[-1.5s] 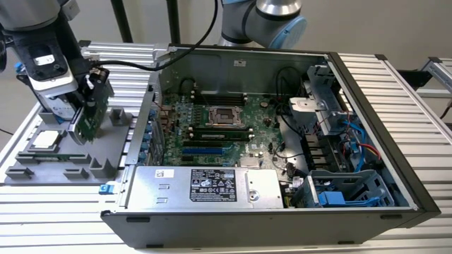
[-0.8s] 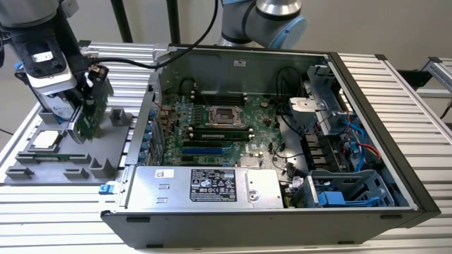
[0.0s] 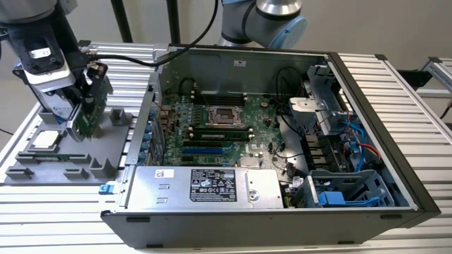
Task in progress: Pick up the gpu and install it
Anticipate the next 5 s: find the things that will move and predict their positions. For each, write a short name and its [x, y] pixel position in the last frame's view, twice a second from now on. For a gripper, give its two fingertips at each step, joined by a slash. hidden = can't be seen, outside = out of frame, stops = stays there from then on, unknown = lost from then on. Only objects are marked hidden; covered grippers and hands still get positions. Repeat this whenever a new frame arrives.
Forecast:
green graphics card: [89, 107] [89, 106] [88, 105] [88, 104] [87, 102] [86, 101] [85, 99] [85, 98] [84, 97] [83, 95] [82, 93]
gripper: [91, 109]/[81, 109] [91, 108]/[80, 108] [91, 108]/[80, 107] [90, 107]/[80, 107] [90, 106]/[79, 106] [89, 105]/[78, 104] [88, 103]/[77, 102] [87, 101]/[76, 101] [86, 99]/[75, 99] [85, 98]/[74, 97] [84, 96]/[73, 96]

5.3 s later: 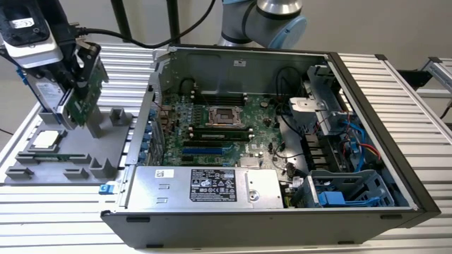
green graphics card: [81, 92] [81, 90] [80, 89] [80, 87] [79, 86] [78, 84] [78, 82] [77, 81] [76, 79] [75, 77] [75, 76]
gripper: [84, 95]/[73, 95] [83, 94]/[72, 93] [82, 92]/[71, 92] [82, 91]/[71, 91] [81, 90]/[70, 89] [80, 89]/[69, 88] [80, 87]/[68, 87] [79, 85]/[67, 85] [78, 84]/[67, 83] [77, 82]/[66, 82] [76, 80]/[64, 80]

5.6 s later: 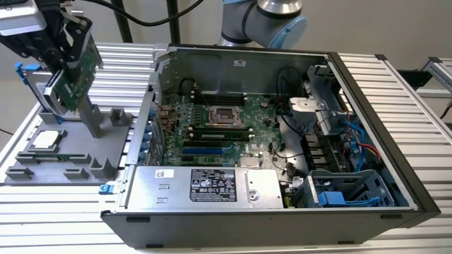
green graphics card: [73, 73] [72, 71] [71, 69] [70, 68] [69, 66] [68, 65] [68, 63] stops
gripper: [75, 78]/[63, 78] [74, 76]/[62, 76] [73, 74]/[61, 74] [72, 72]/[60, 72] [71, 70]/[59, 70] [70, 69]/[58, 68] [69, 67]/[57, 67] [69, 66]/[56, 65] [68, 65]/[56, 64] stops

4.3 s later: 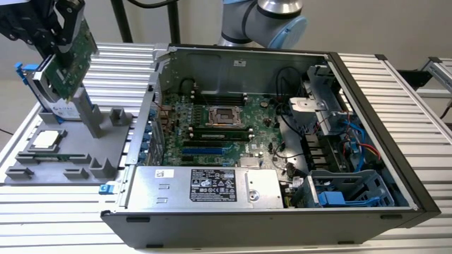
green graphics card: [66, 61] [66, 60] [66, 60] [66, 60] [67, 60] [71, 60] [76, 61] [81, 61] [87, 62] [93, 62] [98, 62]
gripper: [68, 64]/[55, 64] [67, 63]/[55, 62] [67, 63]/[55, 62] [67, 63]/[54, 62] [68, 63]/[56, 62] [73, 63]/[60, 62] [78, 63]/[66, 62] [83, 63]/[71, 63] [89, 63]/[77, 63] [95, 64]/[83, 63] [101, 64]/[89, 63]

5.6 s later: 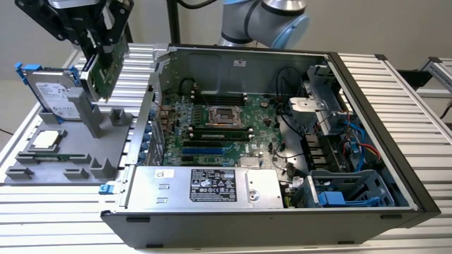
green graphics card: [105, 63] [110, 63] [114, 63] [119, 63] [124, 63] [129, 63] [134, 63] [139, 63] [145, 63] [151, 63] [156, 64]
gripper: [107, 64]/[95, 63] [113, 64]/[101, 63] [118, 64]/[106, 64] [123, 64]/[111, 64] [128, 65]/[116, 64] [133, 65]/[121, 64] [138, 65]/[126, 64] [144, 65]/[132, 64] [150, 65]/[138, 64] [156, 65]/[144, 65] [163, 66]/[151, 65]

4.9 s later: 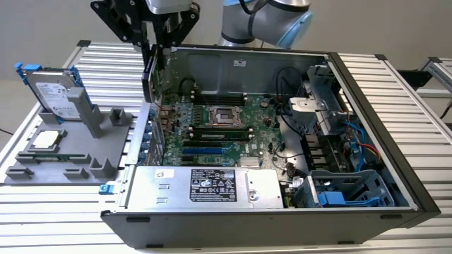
green graphics card: [155, 63] [161, 64] [166, 64] [172, 64] [177, 64] [183, 64] [188, 64] [194, 64] [199, 64] [204, 64] [210, 64]
gripper: [161, 66]/[150, 65] [167, 66]/[155, 65] [173, 66]/[161, 65] [179, 66]/[167, 65] [184, 66]/[172, 65] [189, 66]/[177, 65] [194, 67]/[182, 65] [199, 67]/[188, 66] [205, 67]/[193, 66] [210, 67]/[198, 66] [214, 67]/[203, 66]

